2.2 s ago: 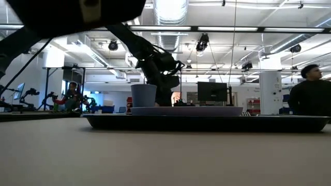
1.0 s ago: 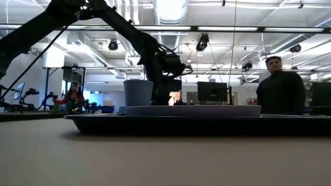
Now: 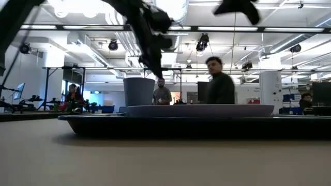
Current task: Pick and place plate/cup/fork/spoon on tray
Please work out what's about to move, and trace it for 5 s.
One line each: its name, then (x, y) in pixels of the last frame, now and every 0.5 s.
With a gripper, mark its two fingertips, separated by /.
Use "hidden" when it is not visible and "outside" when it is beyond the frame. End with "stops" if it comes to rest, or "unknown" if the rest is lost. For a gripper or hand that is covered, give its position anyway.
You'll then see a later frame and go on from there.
black tray: (227, 127) (227, 127) (227, 127) (227, 127) (227, 127) (223, 127) (205, 127) (188, 126) (171, 126) (159, 126) (154, 126)
lavender plate: (200, 112) (200, 112) (200, 112) (200, 112) (200, 112) (198, 112) (185, 112) (172, 112) (159, 112) (149, 112) (144, 112)
blue-gray cup: (139, 96) (139, 96) (139, 96) (139, 96) (139, 96) (138, 96) (130, 96) (122, 96) (114, 96) (107, 96) (103, 96)
metal fork: hidden hidden hidden hidden hidden hidden hidden hidden (228, 115) (224, 115) (220, 115)
robot's left gripper: (162, 81)/(162, 81) (119, 40)/(119, 40) (92, 45)/(92, 45) (92, 47)/(92, 47) (93, 45)/(93, 45) (93, 44)/(93, 44) (92, 43)/(92, 43) (92, 43)/(92, 43) (92, 43)/(92, 43) (92, 42)/(92, 42) (79, 19)/(79, 19)
robot's right gripper: (211, 2)/(211, 2) (278, 59)/(279, 59) (312, 71)/(312, 71) (323, 92)/(323, 92) outside (329, 122)/(329, 122) (315, 130)/(315, 130) (288, 123)/(288, 123) (279, 120)/(279, 120) (261, 112)/(262, 112) (215, 23)/(215, 23)

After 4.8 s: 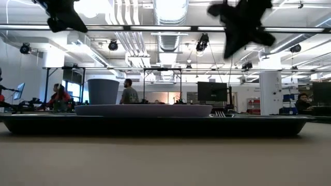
robot's left gripper: (88, 32)/(88, 32) (71, 10)/(71, 10) (67, 8)/(67, 8) outside outside outside (74, 8)/(74, 8) (83, 19)/(83, 19) (69, 12)/(69, 12) (65, 22)/(65, 22) (67, 34)/(67, 34)
robot's right gripper: (223, 60)/(223, 60) outside outside outside outside outside outside (271, 0)/(271, 0) (271, 14)/(271, 14) (269, 36)/(269, 36) (267, 40)/(267, 40)

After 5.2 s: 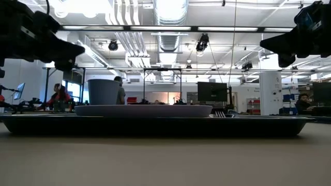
robot's left gripper: (81, 50)/(81, 50) (82, 53)/(82, 53) (80, 50)/(80, 50) (77, 44)/(77, 44) (77, 47)/(77, 47) stops
robot's right gripper: (263, 44)/(263, 44) (261, 55)/(261, 55) (262, 45)/(262, 45) (262, 46)/(261, 46) (261, 48)/(261, 48) stops

